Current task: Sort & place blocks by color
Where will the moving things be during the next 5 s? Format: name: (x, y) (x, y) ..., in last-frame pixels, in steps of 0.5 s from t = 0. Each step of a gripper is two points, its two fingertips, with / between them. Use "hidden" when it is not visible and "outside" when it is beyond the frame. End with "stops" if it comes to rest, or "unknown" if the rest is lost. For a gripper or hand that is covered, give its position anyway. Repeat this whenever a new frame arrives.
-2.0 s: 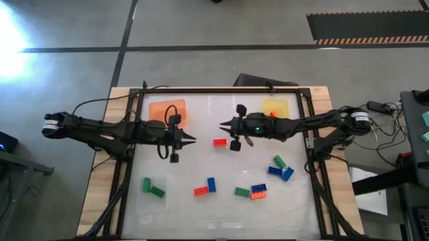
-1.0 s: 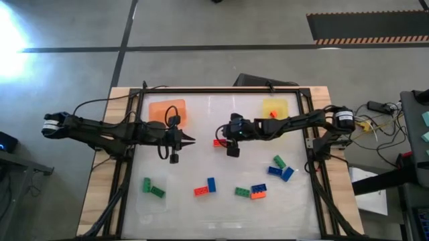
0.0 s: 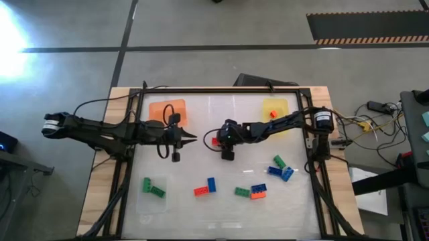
red block: (219, 141) hidden hidden hidden hidden (267, 117) hidden (267, 117) stops
robot's left gripper: (197, 137)/(197, 139) (193, 116)/(194, 117) stops
robot's right gripper: (218, 144)/(219, 139) (239, 128)/(242, 124) (271, 114)/(276, 113) (270, 113)/(274, 113) (266, 115)/(274, 114) (257, 118)/(265, 116) (253, 146)/(258, 140) (278, 172)/(281, 164) (270, 174)/(271, 165) (269, 173)/(270, 165) (267, 172)/(268, 167)

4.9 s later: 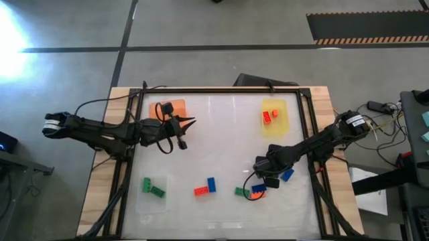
blue block: hidden hidden (226, 149) (221, 141) stops
robot's left gripper: (195, 118)/(196, 120) (195, 118)/(196, 120) (198, 125)/(199, 127) (206, 138)/(206, 141) (213, 136)/(214, 146) (218, 138)/(219, 150) (223, 139)/(224, 150) (224, 140)/(224, 150) stops
robot's right gripper: (269, 171)/(269, 167) (241, 168)/(241, 163) (223, 143)/(224, 138) (219, 140)/(219, 135) (219, 140)/(220, 135) (219, 140)/(219, 135) (219, 141)/(219, 135) (219, 141)/(219, 135) (219, 141)/(219, 136) (219, 142)/(219, 134) (219, 143)/(220, 131)

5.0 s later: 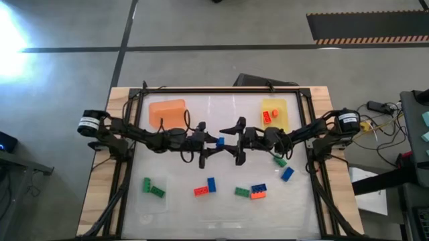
blue block: (221, 143) (189, 114) hidden hidden hidden hidden hidden hidden (170, 114) stops
green block: (280, 161) (280, 161) (280, 161) (280, 161) (280, 161) (280, 161) (280, 161) (276, 159) (261, 154) (229, 145) (223, 146)
robot's left gripper: (223, 143)/(224, 149) (184, 114)/(188, 118) (165, 112)/(169, 116) (164, 111)/(168, 115) (164, 109)/(171, 115) (180, 110)/(185, 118) (186, 115)/(191, 124) (195, 122)/(199, 132) (205, 129)/(209, 139) (218, 139)/(220, 149) (226, 145)/(226, 155)
robot's right gripper: (219, 143)/(220, 131) (225, 135)/(228, 123) (226, 136)/(229, 126) (226, 136)/(229, 126) (229, 138)/(232, 130) (263, 151)/(270, 145) (274, 163)/(280, 156) (274, 160)/(276, 158) (252, 152)/(253, 149) (227, 145)/(227, 142) (220, 146)/(220, 142)

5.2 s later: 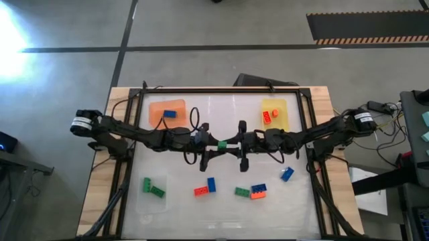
green block: (222, 146) (205, 152) (194, 156) hidden hidden hidden hidden hidden (157, 179) stops
robot's left gripper: (226, 146)/(226, 153) (222, 151)/(223, 154) (171, 163)/(173, 167) (150, 176)/(150, 179) (154, 176)/(154, 180) (154, 173)/(154, 182) (174, 169)/(173, 179) (185, 162)/(184, 171) (187, 160)/(186, 169) (184, 158)/(182, 168) (181, 157)/(179, 166)
robot's right gripper: (220, 146)/(220, 142) (222, 149)/(222, 135) (227, 146)/(228, 131) (227, 146)/(228, 132) (227, 147)/(228, 132) (227, 147)/(228, 132) (228, 149)/(228, 136) (242, 160)/(245, 150) (285, 164)/(293, 158) (283, 176)/(293, 174) (284, 175)/(293, 174)

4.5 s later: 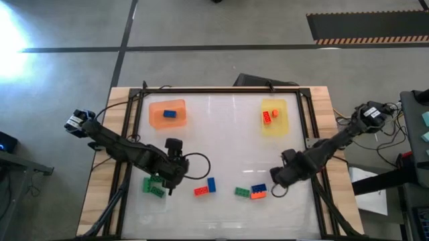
robot's left gripper: (184, 158)/(182, 168) (181, 157)/(179, 166) (181, 157)/(179, 166) (181, 157)/(180, 167) (182, 158)/(181, 167) (182, 158)/(181, 167) (183, 154)/(182, 163) (192, 153)/(191, 162) (195, 154)/(195, 163) (197, 152)/(196, 161) (197, 150)/(196, 159)
robot's right gripper: (283, 176)/(293, 174) (284, 175)/(293, 174) (283, 175)/(292, 174) (285, 173)/(286, 173) (284, 174)/(289, 173) (278, 174)/(289, 173) (280, 174)/(287, 172) (285, 169)/(285, 169) (283, 170)/(286, 168) (278, 166)/(287, 163) (278, 157)/(287, 154)

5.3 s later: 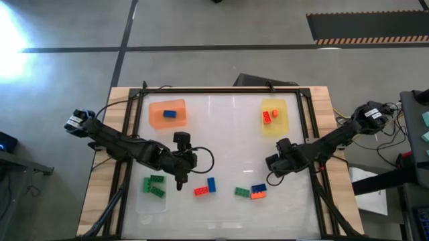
robot's left gripper: (197, 150)/(196, 159) (197, 149)/(196, 159) (196, 150)/(196, 159) (196, 150)/(195, 159) (196, 150)/(195, 159) (196, 150)/(195, 159) (196, 150)/(195, 159) (196, 149)/(195, 159) (199, 151)/(199, 161) (213, 152)/(213, 162) (218, 150)/(219, 160)
robot's right gripper: (276, 158)/(284, 155) (279, 169)/(285, 164) (297, 162)/(298, 162) (290, 168)/(290, 168) (287, 162)/(287, 162) (277, 165)/(279, 162) (284, 165)/(286, 154) (286, 163)/(286, 155) (268, 161)/(269, 157) (228, 151)/(228, 146) (221, 155)/(221, 149)

